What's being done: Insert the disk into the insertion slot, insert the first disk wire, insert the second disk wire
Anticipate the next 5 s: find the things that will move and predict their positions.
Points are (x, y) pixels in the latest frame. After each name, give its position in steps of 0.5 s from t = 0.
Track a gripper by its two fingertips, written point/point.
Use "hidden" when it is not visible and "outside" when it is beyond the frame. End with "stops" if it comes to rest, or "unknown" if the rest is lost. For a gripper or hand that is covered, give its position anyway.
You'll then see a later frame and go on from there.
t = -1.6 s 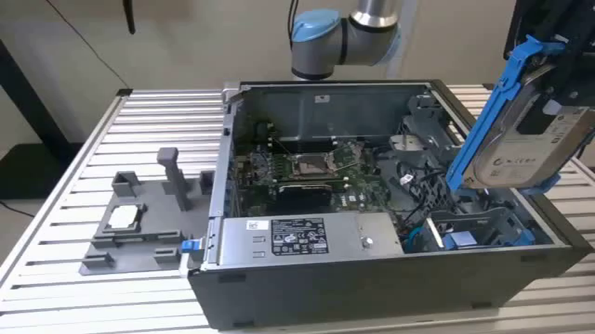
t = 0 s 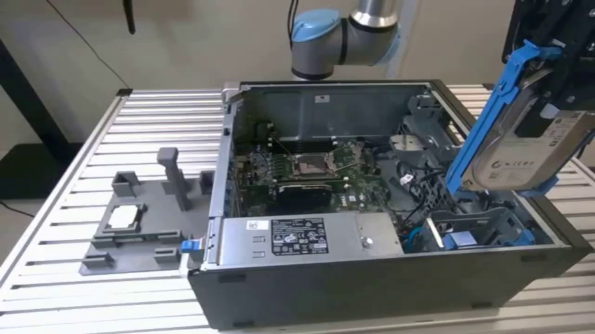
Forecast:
hard disk in blue caddy: (526, 127) (522, 136) (518, 144) (514, 152) (510, 159) (507, 165) (503, 171) (501, 175) (498, 178) (496, 182) (493, 186)
gripper: (508, 121)/(523, 135) (506, 130)/(521, 144) (505, 138)/(519, 152) (501, 145)/(514, 159) (497, 152)/(510, 166) (496, 158)/(509, 173) (492, 163)/(505, 177) (490, 164)/(502, 179) (487, 167)/(499, 181) (484, 171)/(495, 186) (483, 175)/(494, 189)

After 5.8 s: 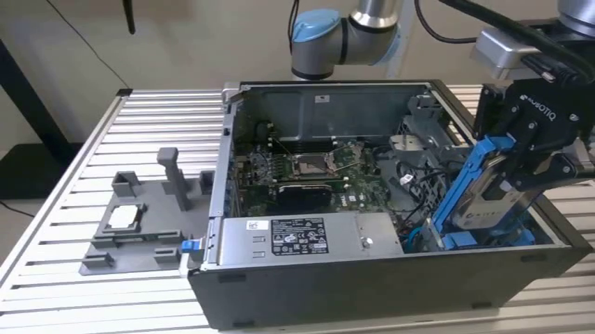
hard disk in blue caddy: (489, 193) (485, 202) (475, 221) (462, 244) stops
gripper: (478, 181)/(489, 195) (481, 170)/(496, 190) (480, 167)/(495, 186) (480, 170)/(489, 182) (484, 168)/(491, 178) (494, 166)/(502, 175) (499, 163)/(507, 172) (496, 161)/(504, 170) (496, 164)/(504, 172) stops

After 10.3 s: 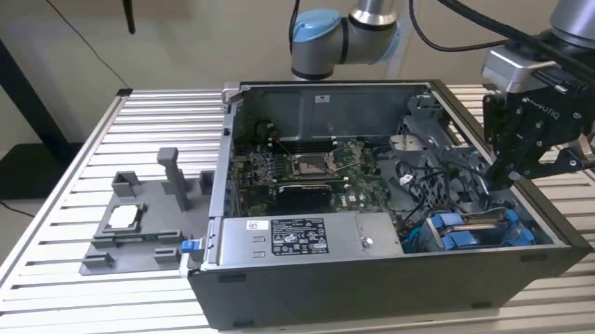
gripper: (492, 182)/(497, 188) (491, 185)/(496, 191) (490, 189)/(495, 195) (490, 193)/(494, 199) (487, 191)/(491, 197) (491, 194)/(496, 200) (492, 200)/(496, 207) (490, 205)/(494, 211) (490, 207)/(494, 213) stops

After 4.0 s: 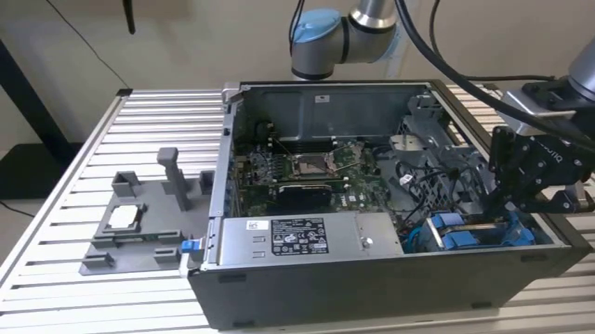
gripper: (490, 207)/(494, 213) (488, 208)/(493, 214) (488, 209)/(492, 215) (487, 212)/(491, 218) (490, 202)/(498, 213) (493, 194)/(501, 205) (492, 192)/(500, 203) (492, 192)/(500, 204) (491, 192)/(499, 203) (485, 187)/(493, 198) (477, 181)/(484, 191)

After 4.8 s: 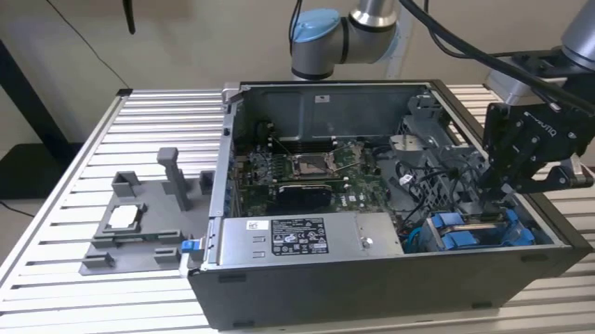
gripper: (479, 183)/(487, 194) (474, 177)/(481, 187) (474, 171)/(482, 181) (471, 166)/(479, 177) (463, 166)/(471, 177) (455, 166)/(462, 176) (450, 168)/(457, 178) (446, 167)/(453, 177) stops

